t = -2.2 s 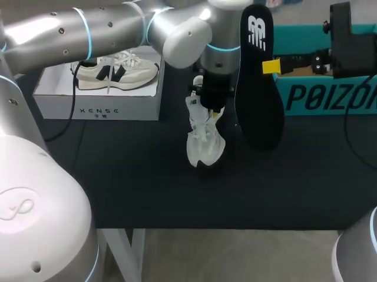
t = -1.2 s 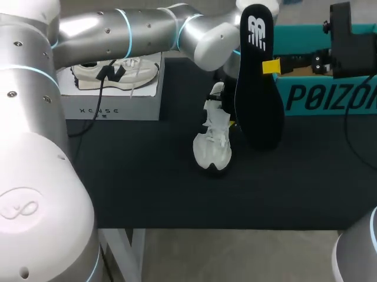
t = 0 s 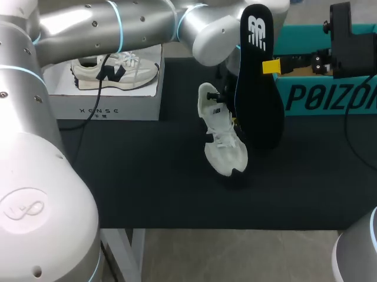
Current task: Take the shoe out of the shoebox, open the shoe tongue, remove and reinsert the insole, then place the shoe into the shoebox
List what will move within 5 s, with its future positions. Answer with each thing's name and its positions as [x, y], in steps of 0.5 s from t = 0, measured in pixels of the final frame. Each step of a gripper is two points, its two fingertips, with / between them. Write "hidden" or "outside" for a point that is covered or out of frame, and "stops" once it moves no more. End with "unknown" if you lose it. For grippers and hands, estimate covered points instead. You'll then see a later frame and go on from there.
white sneaker: [223, 130] [214, 129] [214, 131] [215, 132] [216, 129] [216, 131] stops
black and blue insole: [259, 79] [259, 79] [259, 79] [259, 79] [259, 79] [259, 79] [259, 79] [259, 79] [261, 76] [270, 62] [278, 48]
robot's left gripper: [226, 122]/[226, 122] [220, 122]/[220, 122] [220, 127]/[220, 127] [222, 127]/[222, 127] [223, 122]/[222, 122] [218, 122]/[216, 122] [231, 122]/[215, 118] [235, 95]/[207, 94] [222, 78]/[193, 80] [226, 67]/[198, 75] [220, 26]/[196, 45]
robot's right gripper: [263, 68]/[263, 68] [263, 68]/[263, 68] [263, 68]/[263, 68] [263, 68]/[263, 68] [263, 68]/[263, 68] [263, 68]/[263, 68] [263, 68]/[263, 68] [263, 68]/[263, 68] [263, 68]/[263, 68] [266, 60]/[267, 60] [286, 32]/[286, 33]

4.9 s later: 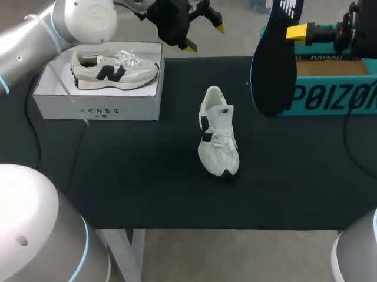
black and blue insole: [278, 51] [270, 38] [253, 31] [242, 30] [236, 32] [239, 35] [240, 35] [240, 39] [242, 43] [246, 44] [246, 47]
robot's left gripper: [222, 32]/[197, 48] [214, 13]/[197, 37] [221, 18]/[215, 43] [231, 21]/[232, 47] [244, 27]/[242, 46] [240, 29]/[238, 50] [237, 41]/[237, 43] [236, 43]/[236, 44] [240, 45]/[239, 46] [244, 45]/[244, 47] [244, 49]/[244, 50]
robot's right gripper: [287, 34]/[287, 34] [276, 27]/[276, 28] [256, 17]/[256, 18] [242, 20]/[242, 20] [236, 16]/[237, 17] [241, 19]/[241, 20] [242, 19]/[242, 19] [252, 16]/[258, 26] [249, 14]/[270, 22] [251, 21]/[280, 30] [241, 8]/[274, 18]

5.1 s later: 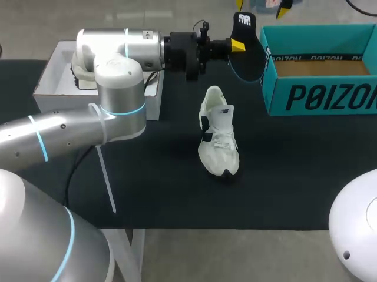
black and blue insole: [246, 48] [240, 48] [238, 47] [237, 44] [238, 40] [237, 37] [233, 35] [231, 35] [230, 36] stops
robot's left gripper: [244, 49]/[244, 51] [238, 49]/[238, 50] [236, 47]/[236, 49] [234, 43]/[234, 44] [237, 39]/[236, 41] [234, 35]/[234, 36] [230, 29]/[230, 31] [229, 28]/[229, 29] [228, 27]/[228, 27] stops
robot's right gripper: [240, 10]/[274, 17] [248, 3]/[281, 13] [251, 5]/[283, 16] [254, 9]/[287, 19] [253, 8]/[286, 17] [254, 7]/[287, 17] [268, 10]/[300, 20] [270, 13]/[302, 22] [269, 12]/[303, 20] [265, 11]/[299, 16] [245, 6]/[281, 8]

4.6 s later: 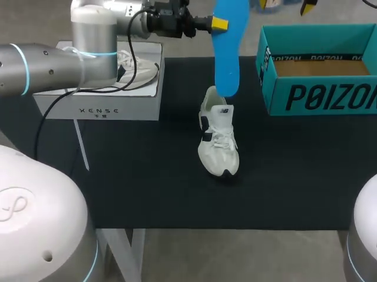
black and blue insole: [229, 36] [230, 39] [230, 42] [231, 44] [232, 44] [230, 44] [228, 44] [226, 44] [221, 40] [218, 36] [217, 32]
robot's left gripper: [227, 27]/[227, 26] [227, 27]/[227, 26] [227, 29]/[227, 28] [228, 31]/[228, 30] [229, 31]/[229, 30] [229, 31]/[229, 30] [228, 32]/[228, 30] [223, 31]/[222, 30] [217, 29]/[217, 27] [216, 22]/[215, 20] [215, 21]/[214, 19]
robot's right gripper: [263, 9]/[298, 14] [241, 7]/[278, 8] [223, 8]/[260, 8] [215, 11]/[251, 13] [213, 11]/[250, 12] [213, 11]/[249, 12] [209, 6]/[245, 8] outside/[250, 3] [237, 2]/[262, 19] outside/[266, 26] outside/[260, 26]

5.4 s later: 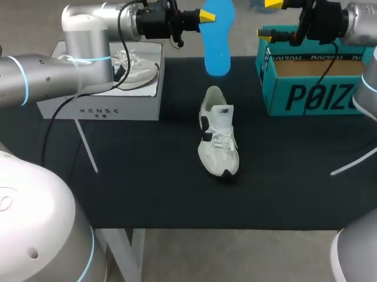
black and blue insole: [217, 32] [219, 31] [220, 31] [220, 24] [220, 6] [220, 1] [223, 1] [227, 0] hidden [226, 0] [232, 0]
robot's left gripper: [215, 21]/[215, 20] [216, 23]/[216, 21] [218, 18]/[218, 17] [217, 8]/[217, 7] outside outside outside outside outside outside outside/[232, 1]
robot's right gripper: [265, 5]/[258, 31] [265, 4]/[260, 31] [265, 4]/[260, 31] [265, 4]/[260, 31] [265, 4]/[260, 31] [265, 4]/[260, 31] [265, 4]/[260, 31] [265, 4]/[260, 31] [265, 4]/[260, 31] [265, 2]/[260, 28] outside/[256, 12]

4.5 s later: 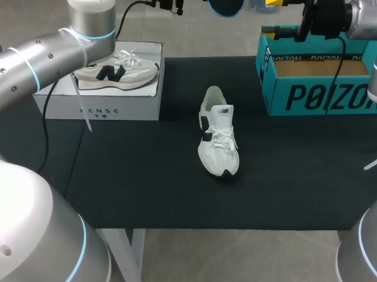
black and blue insole: [226, 0] [232, 0] [237, 0] [241, 0] [242, 0] [244, 0] [243, 0] [241, 0] [236, 1] [230, 2] [227, 2]
robot's left gripper: outside outside/[232, 1] [237, 5]/[236, 6] [239, 2]/[239, 3] outside/[229, 7] outside/[178, 26] [154, 26]/[142, 52] [146, 37]/[133, 61] stops
robot's right gripper: [265, 2]/[260, 28] outside/[256, 12] outside/[249, 5] [243, 2]/[243, 4] [245, 3]/[245, 4] [246, 5]/[246, 6] [245, 5]/[245, 6] [244, 6]/[244, 7] [246, 2]/[246, 3] outside [225, 20]/[225, 21]

